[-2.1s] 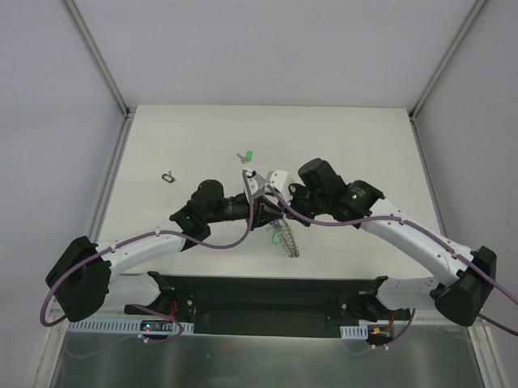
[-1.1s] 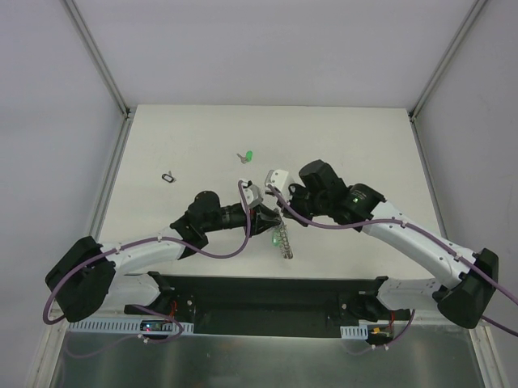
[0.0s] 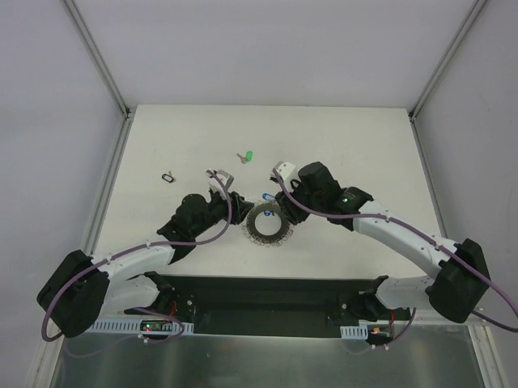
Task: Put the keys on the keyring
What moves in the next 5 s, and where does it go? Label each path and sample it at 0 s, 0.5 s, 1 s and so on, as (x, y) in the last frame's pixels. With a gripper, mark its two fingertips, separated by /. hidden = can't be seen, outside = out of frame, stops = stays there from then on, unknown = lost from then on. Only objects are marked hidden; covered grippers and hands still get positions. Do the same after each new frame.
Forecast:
metal ring disc with small keyrings: (268, 224) (268, 224) (268, 224) (270, 224) (278, 223) (284, 224) (284, 225) (284, 225) (285, 225) (287, 227) (282, 230)
robot's left gripper: (245, 197)/(254, 203) (211, 205)/(234, 208) (200, 205)/(225, 206) (199, 207)/(224, 210) (200, 207)/(225, 210) (201, 207)/(226, 210) (202, 208)/(227, 211) (202, 208)/(227, 211) (203, 208)/(227, 212) (214, 206)/(236, 216) (242, 209)/(253, 231)
robot's right gripper: (281, 214)/(286, 208) (254, 205)/(261, 201) (242, 207)/(247, 204) (250, 206)/(250, 206) (259, 204)/(259, 204) (271, 205)/(273, 205) (263, 201)/(268, 199) (262, 209)/(265, 207) (265, 210)/(265, 209) (269, 208)/(269, 208) (272, 216)/(272, 216)

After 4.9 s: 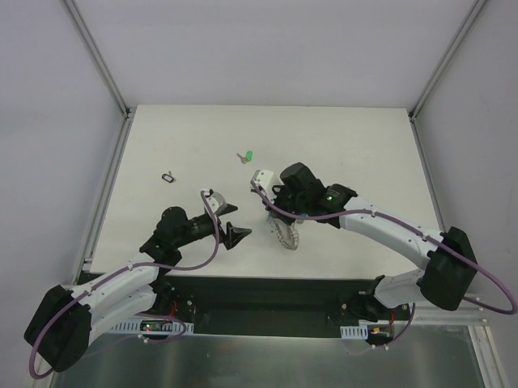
metal ring disc with small keyrings: (282, 229) (275, 238) (274, 242) (274, 243) (275, 241) (276, 237) (277, 233) stops
robot's left gripper: (238, 207)/(251, 228) (261, 209)/(264, 227) (269, 215)/(270, 223) (274, 220)/(274, 225) (276, 222)/(276, 226) (274, 224)/(276, 233) (280, 234)/(281, 244) (266, 210)/(277, 232) (272, 211)/(281, 230) (279, 223)/(282, 236) (285, 230)/(287, 246)
robot's right gripper: (272, 214)/(272, 214) (271, 223)/(271, 223) (272, 224)/(272, 224) (274, 225)/(274, 225) (276, 221)/(276, 221) (278, 215)/(278, 215) (278, 212)/(278, 212) stops

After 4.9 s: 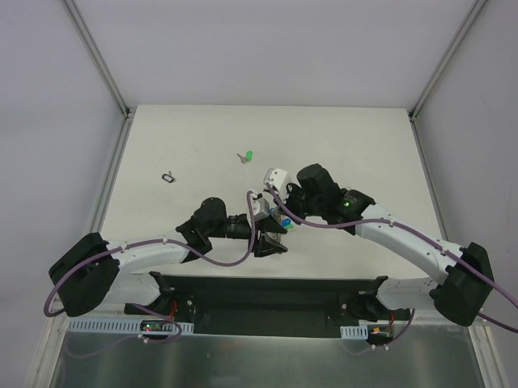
metal ring disc with small keyrings: (277, 231) (276, 233) (275, 236) (274, 238) (274, 240) (272, 240) (268, 239) (265, 238) (261, 236) (251, 230) (252, 229)
robot's left gripper: (287, 231)/(288, 248) (267, 209)/(272, 226) (270, 218)/(272, 231) (273, 216)/(274, 227) (275, 221)/(275, 223) (273, 220)/(273, 221) (265, 223)/(265, 224) (262, 221)/(262, 222) (260, 218)/(260, 218) (248, 212)/(249, 213) (247, 214)/(247, 215)
robot's right gripper: (279, 210)/(279, 210) (276, 215)/(276, 215) (274, 218)/(274, 218) (273, 219)/(273, 219) (273, 220)/(273, 220) (272, 224)/(275, 212) (280, 206)/(290, 192) (277, 215)/(288, 199) (285, 204)/(298, 191) (334, 184)/(349, 186) (344, 186)/(357, 190)

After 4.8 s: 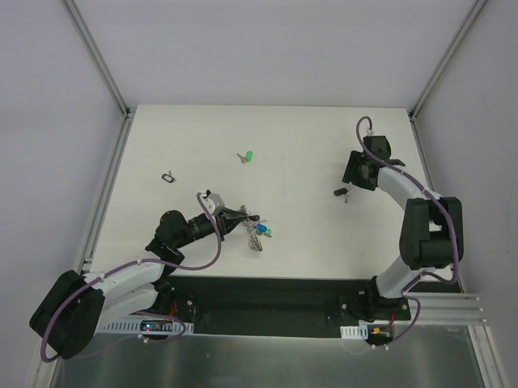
key with black tag: (342, 193) (342, 193) (330, 196) (311, 208) (300, 215) (300, 215) (300, 218) (299, 219) (299, 219) (299, 219) (305, 222)
robot's right gripper: (345, 180)/(359, 185) (338, 186)/(351, 191) (330, 192)/(338, 194) (312, 203)/(315, 204) (298, 204)/(309, 203) (302, 205)/(310, 203) (299, 210)/(305, 209) (299, 210)/(306, 208) (302, 206)/(310, 206) (302, 211)/(307, 211) (305, 213)/(305, 213)

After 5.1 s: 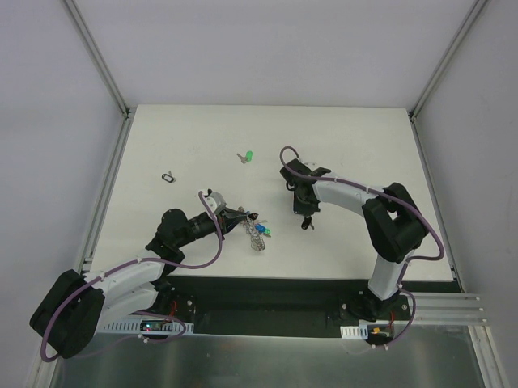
key with black tag: (308, 223) (298, 215) (276, 214) (282, 224) (282, 225) (282, 226) hidden hidden hidden (290, 205) (283, 207)
robot's left gripper: (246, 213)/(246, 213) (246, 213)/(246, 213) (246, 213)/(246, 213) (246, 213)/(246, 214) (245, 212)/(246, 213) (244, 210)/(244, 211) (244, 211)/(244, 212) (244, 211)/(244, 212) (244, 213)/(244, 214) (255, 212)/(255, 212) (260, 210)/(260, 211)
robot's right gripper: (305, 213)/(305, 213) (293, 200)/(293, 200) (275, 210)/(275, 210) (285, 224)/(287, 224) (286, 214)/(294, 210) (288, 227)/(293, 222) (289, 226)/(292, 223) (291, 225)/(291, 225) (292, 215)/(292, 215) (291, 201)/(291, 201) (283, 206)/(283, 206)

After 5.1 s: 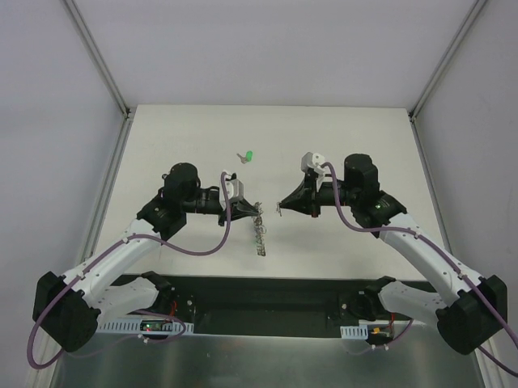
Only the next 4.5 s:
metal ring disc with small keyrings: (259, 230) (257, 237) (259, 240) (262, 236) stops
key with black tag: (280, 208) (275, 213) (274, 222) stops
robot's left gripper: (259, 211)/(259, 212) (258, 219)/(257, 220) (261, 222)/(261, 223) (263, 218)/(263, 219) stops
robot's right gripper: (280, 204)/(280, 204) (271, 212)/(271, 212) (274, 220)/(274, 220) stops

